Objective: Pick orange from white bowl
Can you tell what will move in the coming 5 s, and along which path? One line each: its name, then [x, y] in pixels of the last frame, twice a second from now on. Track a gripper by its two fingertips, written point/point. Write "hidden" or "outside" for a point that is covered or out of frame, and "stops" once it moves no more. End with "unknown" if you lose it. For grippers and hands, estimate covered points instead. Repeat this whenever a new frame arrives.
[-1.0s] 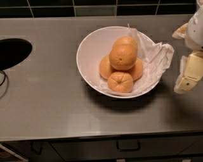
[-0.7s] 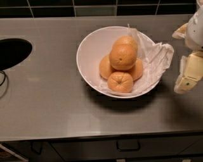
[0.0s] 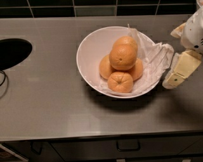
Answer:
robot gripper: [166, 86]/[172, 34] [158, 83]/[169, 33] [152, 82]/[164, 33] [144, 82]/[157, 34] [137, 82]/[154, 35] [129, 80]/[153, 37] [123, 78]/[149, 37] [118, 76]/[145, 37] [113, 74]/[141, 36] [109, 73]/[138, 37] [106, 72]/[134, 38]

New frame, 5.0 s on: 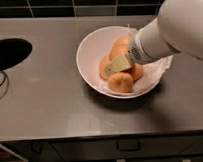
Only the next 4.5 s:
orange: [123, 57] [123, 57] [123, 57] [123, 57] [123, 57] [123, 57] [124, 57] [124, 56] [130, 52] [137, 47]
robot gripper: [106, 72]/[134, 38] [105, 71]/[131, 39] [106, 68]/[129, 40] [107, 69]/[129, 44] [107, 69]/[128, 47] [108, 68]/[128, 48] [109, 67]/[129, 48] [111, 67]/[131, 47] [118, 64]/[138, 43] [123, 61]/[144, 38]

